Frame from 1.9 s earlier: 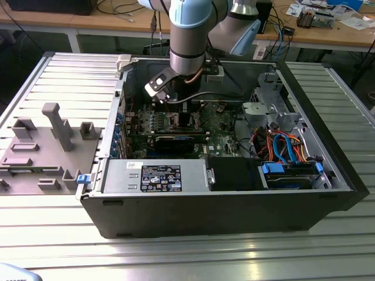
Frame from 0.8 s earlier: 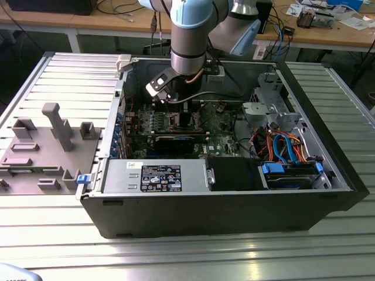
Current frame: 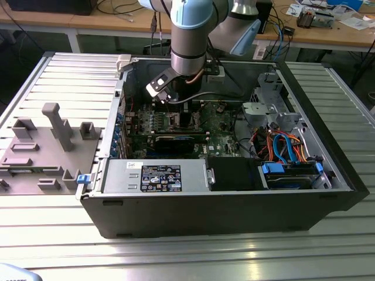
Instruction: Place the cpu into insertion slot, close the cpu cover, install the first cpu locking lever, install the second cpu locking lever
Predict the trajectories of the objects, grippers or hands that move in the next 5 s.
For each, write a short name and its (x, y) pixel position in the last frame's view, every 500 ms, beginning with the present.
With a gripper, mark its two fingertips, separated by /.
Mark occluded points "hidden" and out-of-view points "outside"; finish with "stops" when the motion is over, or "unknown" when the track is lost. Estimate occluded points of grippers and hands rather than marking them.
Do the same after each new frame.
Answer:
gripper: (184, 128)/(183, 115) (184, 128)/(183, 115) (184, 129)/(183, 116) (184, 128)/(184, 115) (184, 126)/(184, 114) (184, 124)/(184, 113) (184, 121)/(184, 116) (184, 115)/(184, 114) (185, 111)/(185, 111) (185, 108)/(185, 108) (185, 105)/(185, 105)

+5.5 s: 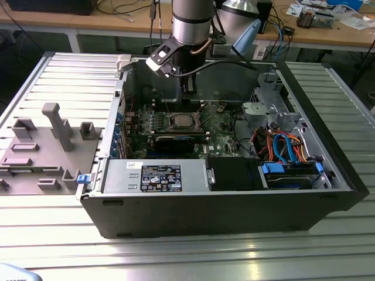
gripper: (185, 104)/(185, 103) (185, 102)/(185, 101) (186, 99)/(186, 99) (186, 99)/(186, 99) (187, 99)/(187, 99) (192, 99)/(192, 99) (197, 99)/(197, 99) (203, 99)/(203, 99) (207, 100)/(207, 99) (210, 100)/(210, 99) (215, 100)/(215, 100)

